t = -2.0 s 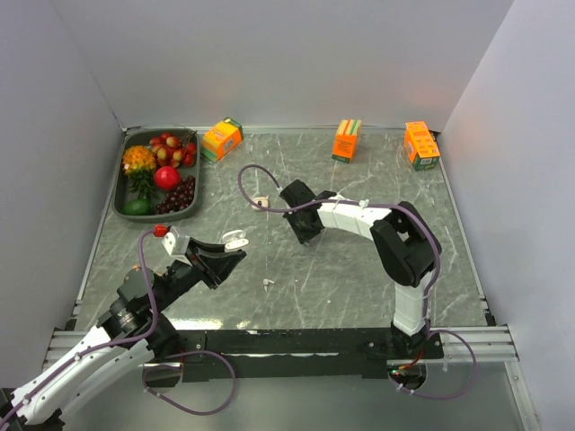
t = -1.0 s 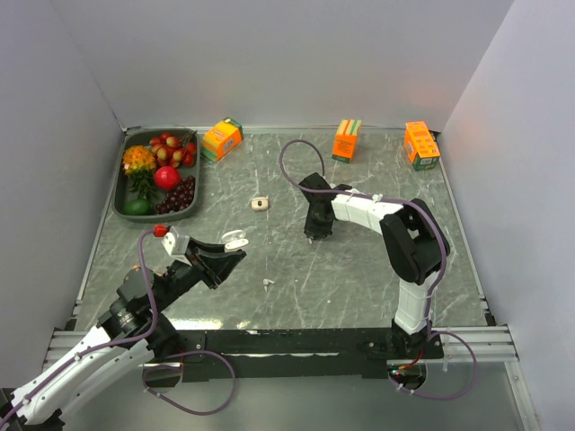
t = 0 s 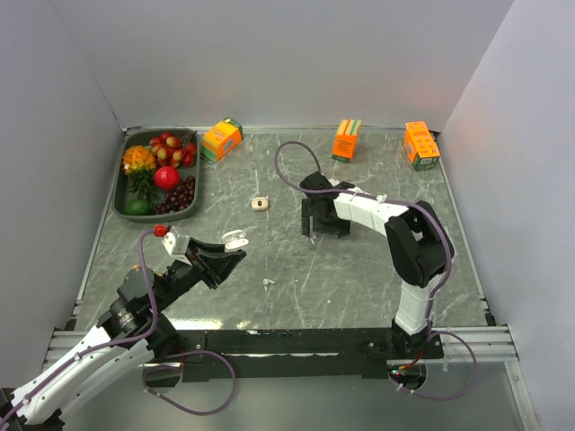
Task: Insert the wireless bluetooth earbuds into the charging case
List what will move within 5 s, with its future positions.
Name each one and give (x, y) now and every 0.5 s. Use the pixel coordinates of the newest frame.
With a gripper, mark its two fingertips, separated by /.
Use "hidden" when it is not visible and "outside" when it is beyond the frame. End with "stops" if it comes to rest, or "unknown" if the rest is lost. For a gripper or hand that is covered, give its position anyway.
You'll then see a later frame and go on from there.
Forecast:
white charging case: (235, 240) (235, 240) (235, 240) (235, 240) (235, 240) (236, 239) (239, 237) (253, 223) (261, 214) (265, 217) (265, 218)
robot's left gripper: (240, 247)/(244, 251) (240, 247)/(245, 251) (241, 247)/(245, 251) (241, 247)/(245, 251) (241, 247)/(245, 251) (241, 247)/(246, 251) (244, 245)/(248, 249) (260, 225)/(265, 229) (268, 219)/(272, 225) (271, 221)/(275, 227) (272, 222)/(276, 228)
robot's right gripper: (311, 235)/(338, 235) (303, 236)/(325, 228) (302, 240)/(317, 233) (305, 239)/(316, 234) (308, 238)/(313, 236) (310, 237)/(314, 236) (301, 194)/(306, 194) (290, 191)/(294, 189) (281, 194)/(284, 191) (266, 204)/(270, 201) (261, 210)/(264, 207)

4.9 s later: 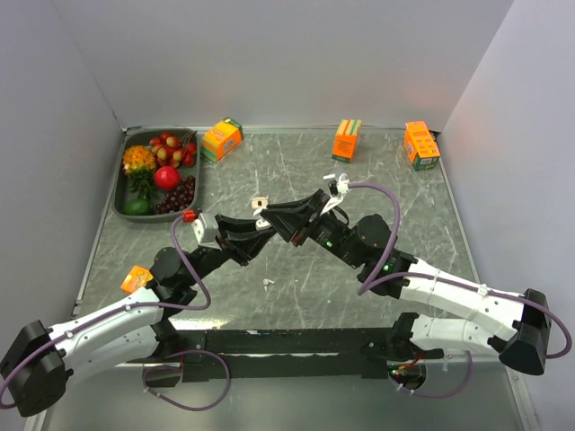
robot's right gripper: (262, 209)/(265, 206) (261, 209)/(264, 206) (263, 206)/(267, 204) (263, 207)/(267, 205) (263, 208)/(267, 205) (263, 213)/(267, 210) (265, 215)/(271, 211) (266, 214)/(276, 208) (268, 214)/(280, 207) (277, 209)/(278, 208) (271, 210)/(271, 210)

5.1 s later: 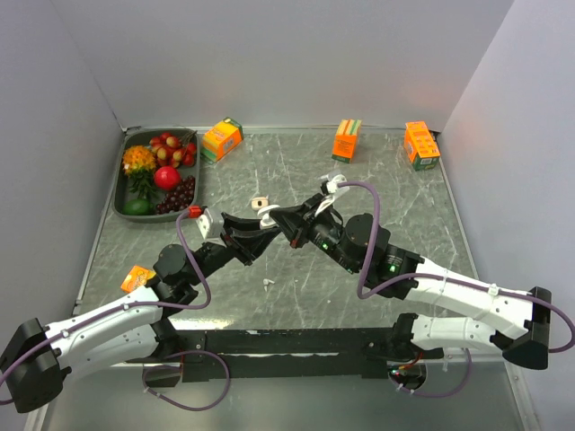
white charging case: (269, 216) (269, 216) (268, 222) (247, 220) (220, 228) (217, 231) stops
white earbud: hidden hidden (273, 224) (253, 223) (226, 230) stops
white earbud: (268, 283) (268, 283) (268, 283) (268, 283) hidden hidden (268, 283) (268, 283) (269, 283) (269, 283) (294, 260)
robot's left gripper: (275, 221)/(279, 227) (276, 222)/(280, 228) (273, 225)/(277, 231) (253, 224)/(258, 229) (224, 231)/(229, 236) (223, 234)/(229, 238) (223, 234)/(229, 239) (223, 235)/(229, 239) stops
robot's right gripper: (270, 210)/(270, 210) (268, 212)/(268, 212) (276, 186)/(276, 186) (287, 247)/(298, 240) (267, 281)/(279, 270) (261, 286)/(273, 273) (259, 285)/(270, 273) (259, 284)/(268, 273) (261, 284)/(268, 275) (264, 281)/(267, 278) (287, 259)/(291, 258)

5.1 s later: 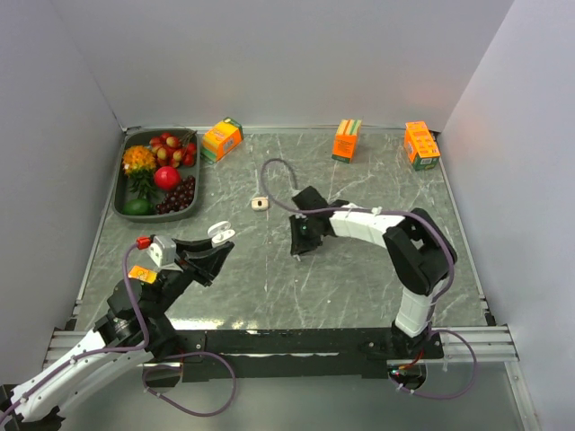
white earbud: (297, 257) (308, 241) (309, 237) (309, 236) (309, 236) (309, 236) (310, 238) (308, 238) (304, 240) hidden hidden
robot's right gripper: (293, 253)/(297, 252) (304, 235)/(311, 237) (308, 233)/(320, 237) (298, 224)/(310, 220) (302, 236)/(311, 229) (302, 239)/(309, 232) (303, 237)/(307, 234) (304, 235)/(308, 234) (298, 235)/(309, 238) (305, 241)/(318, 239) (304, 242)/(316, 237)

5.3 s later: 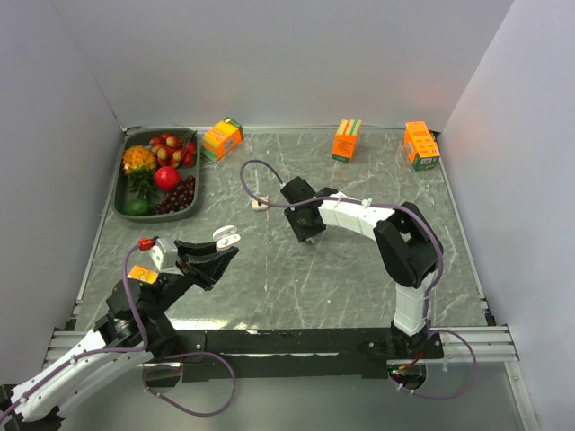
robot's right gripper: (303, 239)/(313, 234) (302, 241)/(310, 237) (303, 240)/(307, 238) (301, 240)/(305, 239) (302, 235)/(306, 236) (303, 234)/(312, 236) (303, 216)/(331, 218) (295, 211)/(323, 203) (292, 235)/(312, 229) (294, 240)/(309, 235) (298, 240)/(309, 237)

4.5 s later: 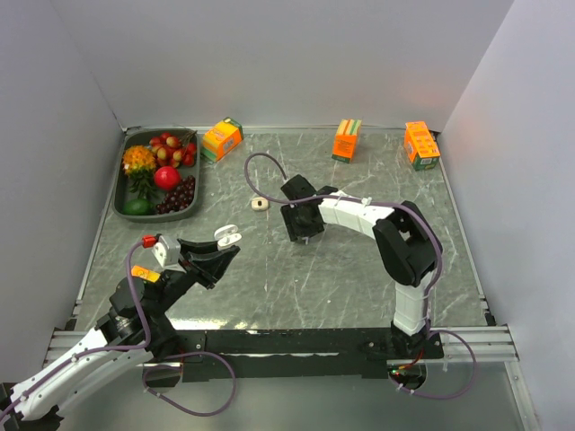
white charging case: (228, 236) (229, 236) (229, 236) (229, 236) (233, 234) (238, 231) (243, 228) (254, 220) (262, 214) stops
white earbud: (234, 238) (235, 238) (235, 238) (235, 238) (240, 236) (244, 233) (249, 230) (260, 222) (268, 217) stops
white earbud: (305, 239) (305, 239) (305, 239) (305, 239) hidden hidden hidden hidden (285, 206) (274, 212) (270, 215)
robot's left gripper: (233, 241)/(238, 246) (233, 241)/(238, 246) (234, 241)/(239, 246) (234, 241)/(239, 246) (234, 241)/(239, 246) (235, 241)/(240, 246) (249, 232)/(254, 237) (264, 219)/(269, 225) (268, 219)/(272, 225) stops
robot's right gripper: (294, 240)/(309, 235) (298, 240)/(309, 237) (299, 239)/(310, 236) (300, 238)/(309, 236) (305, 237)/(305, 237) (308, 213)/(309, 213) (306, 182)/(309, 181) (292, 203)/(295, 200) (280, 205)/(283, 202) (272, 212)/(275, 209) (267, 214)/(270, 211)

